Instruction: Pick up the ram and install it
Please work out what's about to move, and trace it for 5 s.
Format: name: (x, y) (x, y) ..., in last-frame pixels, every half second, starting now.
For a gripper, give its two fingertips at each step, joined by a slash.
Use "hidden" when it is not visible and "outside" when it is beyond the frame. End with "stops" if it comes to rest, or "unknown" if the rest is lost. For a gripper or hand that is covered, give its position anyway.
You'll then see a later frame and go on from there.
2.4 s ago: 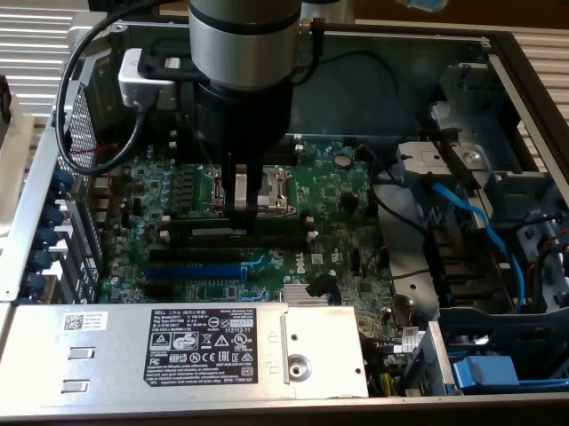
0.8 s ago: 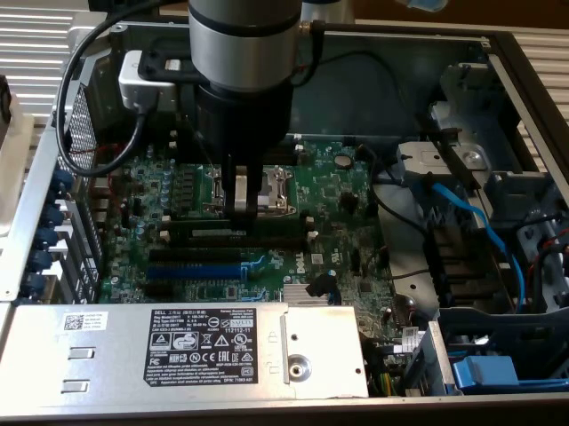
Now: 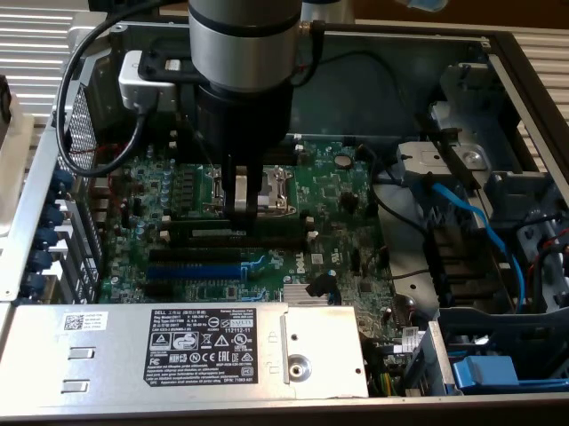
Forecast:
gripper: (241, 234)/(241, 236) (241, 234)/(241, 236) (241, 232)/(241, 239) (241, 229)/(241, 242) (241, 228)/(241, 241) (241, 220)/(241, 232) (241, 218)/(241, 230) (241, 217)/(241, 230) (241, 217)/(241, 230) (241, 220)/(241, 227) (241, 223)/(241, 224)

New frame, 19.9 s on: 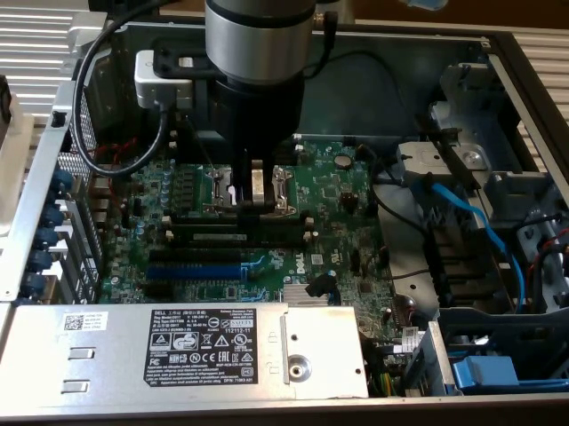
gripper: (248, 234)/(248, 234) (248, 234)/(248, 234) (248, 229)/(248, 229) (248, 222)/(248, 222) stops

